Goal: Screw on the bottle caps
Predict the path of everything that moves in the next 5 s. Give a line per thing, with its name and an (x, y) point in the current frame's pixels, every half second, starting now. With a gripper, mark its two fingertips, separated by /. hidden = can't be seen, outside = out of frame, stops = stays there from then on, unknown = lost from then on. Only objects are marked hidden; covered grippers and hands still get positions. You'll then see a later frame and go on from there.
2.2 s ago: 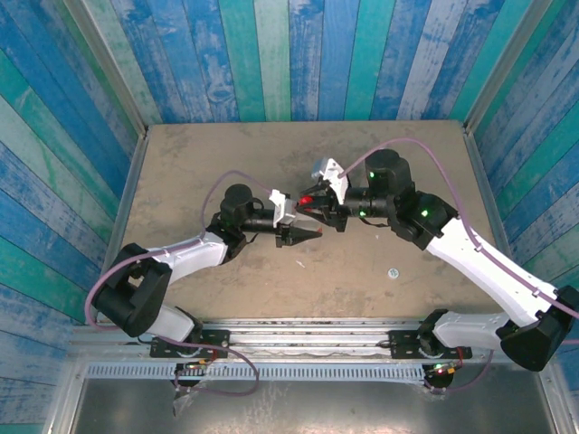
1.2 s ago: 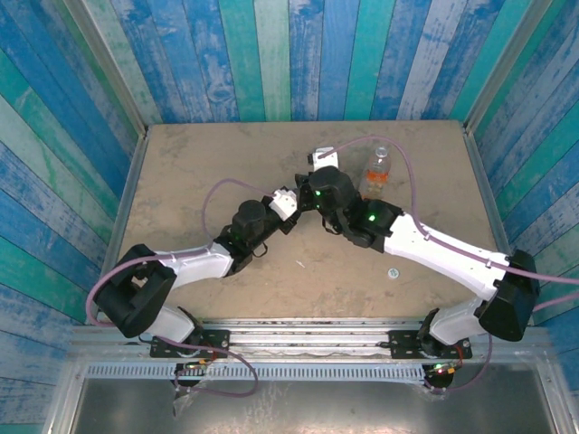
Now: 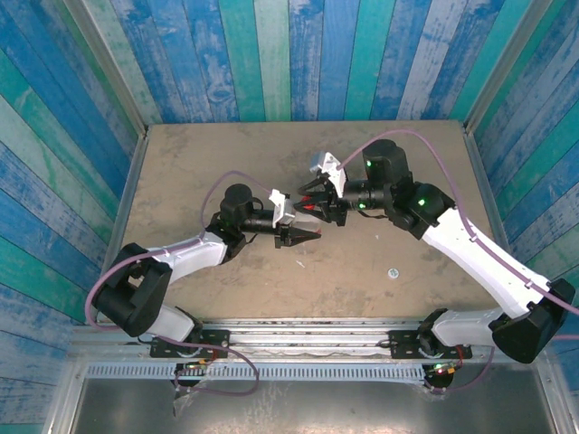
slim clear bottle with red label: (306, 219) hidden hidden (297, 208) (299, 211) (302, 203) (305, 188) (308, 173) (289, 153) (289, 146) (289, 148)
red bottle cap: (307, 203) hidden hidden hidden (299, 194) hidden hidden hidden hidden (288, 116) (288, 119)
robot's left gripper: (321, 220)/(320, 236) (319, 207)/(321, 222) (302, 192)/(311, 204) (299, 194)/(307, 205) (312, 206)/(315, 220) (314, 205)/(317, 219) (305, 191)/(317, 221) (275, 200)/(296, 223) (267, 200)/(290, 220) stops
robot's right gripper: (296, 206)/(299, 193) (294, 194)/(299, 186) (290, 171)/(300, 168) (276, 173)/(295, 167) (297, 178)/(315, 162) (292, 193)/(301, 182) (296, 187)/(303, 179) (299, 144)/(308, 139) (281, 126)/(290, 122) (274, 120)/(294, 113) (283, 124)/(308, 114)

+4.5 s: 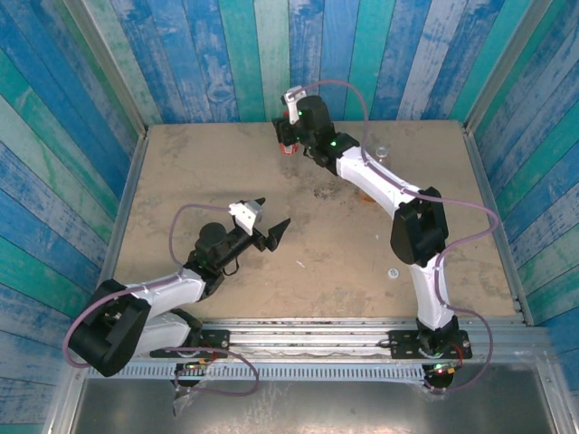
wide clear bottle with orange label: (375, 175) (375, 175) (375, 175) (375, 175) (375, 175) (373, 178) (336, 201) (321, 225) stops
robot's left gripper: (265, 200)/(289, 220) (269, 201)/(292, 221) (287, 188)/(308, 209) (301, 189)/(319, 212) (301, 192)/(319, 215) (301, 194)/(319, 217) (295, 198)/(313, 221) (297, 210)/(310, 237) (304, 205)/(313, 234) (318, 200)/(319, 230) (319, 206)/(318, 232)
robot's right gripper: (275, 121)/(294, 113) (282, 124)/(307, 114) (333, 132)/(370, 124) (369, 156)/(404, 157) (368, 160)/(399, 162) (367, 166)/(387, 165) (334, 193)/(346, 180) (321, 222)/(324, 205) (325, 227)/(330, 194) (334, 226)/(345, 192) (338, 217)/(355, 186)

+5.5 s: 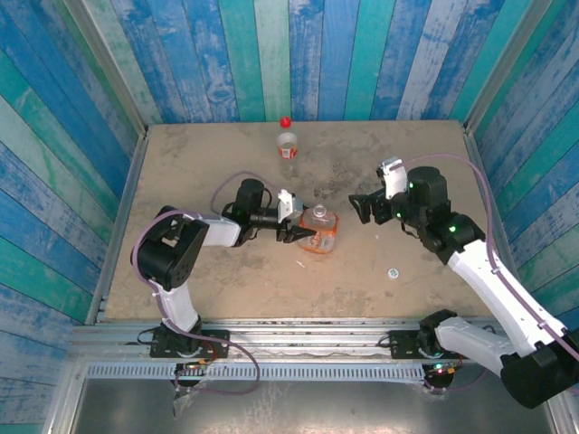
robot's left gripper: (314, 213)/(316, 232) (309, 217)/(313, 234) (308, 218)/(313, 234) (305, 221)/(310, 237) (305, 221)/(311, 237) (306, 221)/(311, 237) stops
robot's right gripper: (351, 197)/(381, 183) (381, 240)/(411, 243) (386, 257)/(410, 262) (387, 268)/(404, 272) (386, 270)/(399, 273) (388, 271)/(398, 273) (369, 245)/(379, 244) (328, 213)/(339, 209) (315, 215)/(325, 210) (312, 216)/(322, 211) (311, 217)/(323, 212)

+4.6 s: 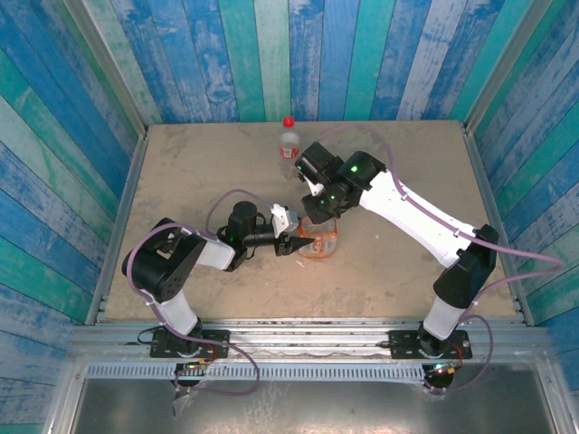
robot's right gripper: (312, 216)/(322, 211) (309, 218)/(324, 211) (313, 208)/(326, 202) (318, 212)/(327, 208) (318, 210)/(323, 209) (322, 220)/(326, 219) (314, 224)/(330, 208) (325, 233)/(327, 214) (323, 232)/(325, 215) stops

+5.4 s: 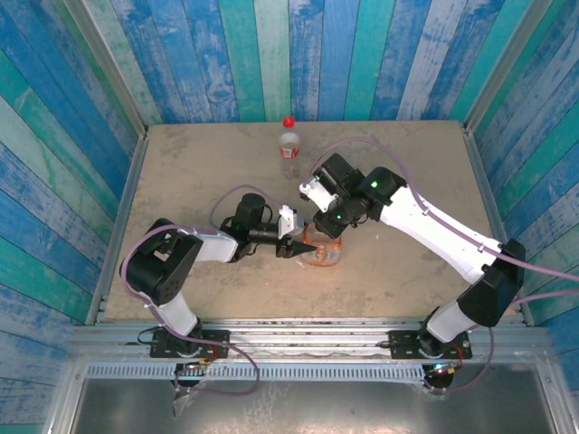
robot's right gripper: (318, 228)/(324, 221) (321, 230)/(329, 224) (318, 230)/(328, 221) (316, 233)/(332, 218) (321, 216)/(332, 208) (325, 216)/(334, 210) (324, 215)/(332, 210) (323, 214)/(330, 210) (323, 218)/(332, 213) (323, 220)/(331, 215) (320, 223)/(331, 206)

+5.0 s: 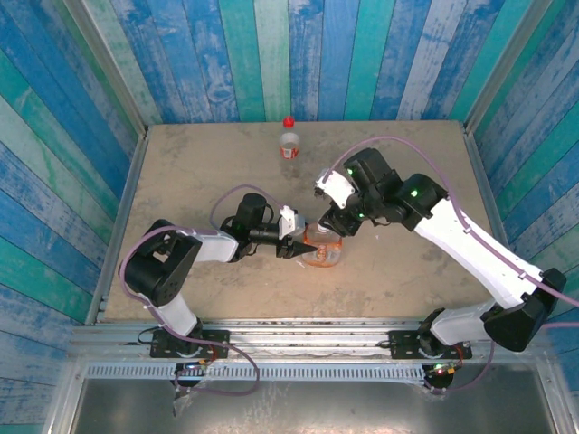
robot's right gripper: (320, 223)/(331, 206) (315, 227)/(322, 212) (316, 228)/(322, 218) (318, 229)/(324, 219) (319, 228)/(323, 219) (321, 232)/(322, 222) (323, 232)/(323, 222) (321, 230)/(324, 221) stops

